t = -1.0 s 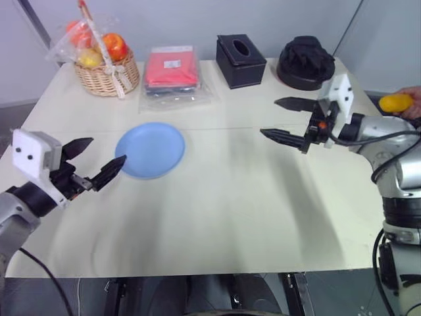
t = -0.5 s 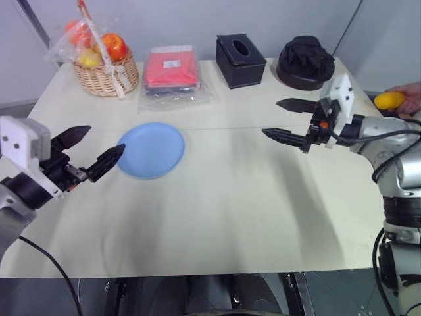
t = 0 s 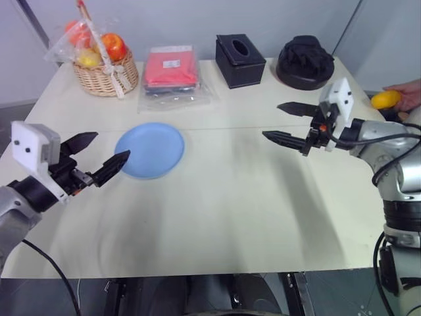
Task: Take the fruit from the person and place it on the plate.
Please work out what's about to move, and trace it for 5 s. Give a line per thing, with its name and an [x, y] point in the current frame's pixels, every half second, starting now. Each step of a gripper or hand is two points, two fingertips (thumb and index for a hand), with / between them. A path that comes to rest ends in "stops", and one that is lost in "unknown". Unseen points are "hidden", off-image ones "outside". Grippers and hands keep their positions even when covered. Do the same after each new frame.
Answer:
yellow mango: [385, 99] [357, 86] [252, 53] [233, 63] [228, 63] [222, 63] [216, 63] [166, 111] [141, 145] [138, 145] [121, 157]
left gripper: [99, 133]/[130, 150] [101, 134]/[132, 151] [106, 133]/[137, 151] [109, 132]/[140, 150] [110, 132]/[141, 150] [108, 132]/[139, 149] [105, 131]/[137, 148] [95, 138]/[128, 152] [89, 144]/[124, 158] [88, 144]/[124, 157] [91, 142]/[127, 155]
right gripper: [276, 107]/[262, 132] [276, 107]/[261, 132] [274, 104]/[258, 128] [262, 90]/[245, 108] [246, 72]/[227, 82] [232, 70]/[213, 80] [217, 68]/[199, 78] [170, 112]/[153, 126] [152, 143]/[135, 162] [154, 140]/[139, 158] [159, 136]/[139, 159]
human hand: [383, 88]/[395, 105] [354, 73]/[360, 88] [249, 38]/[236, 41] [229, 53]/[215, 54] [232, 53]/[218, 51] [260, 49]/[247, 45] [288, 46]/[277, 39] [337, 85]/[328, 78] [360, 106]/[349, 97] stops

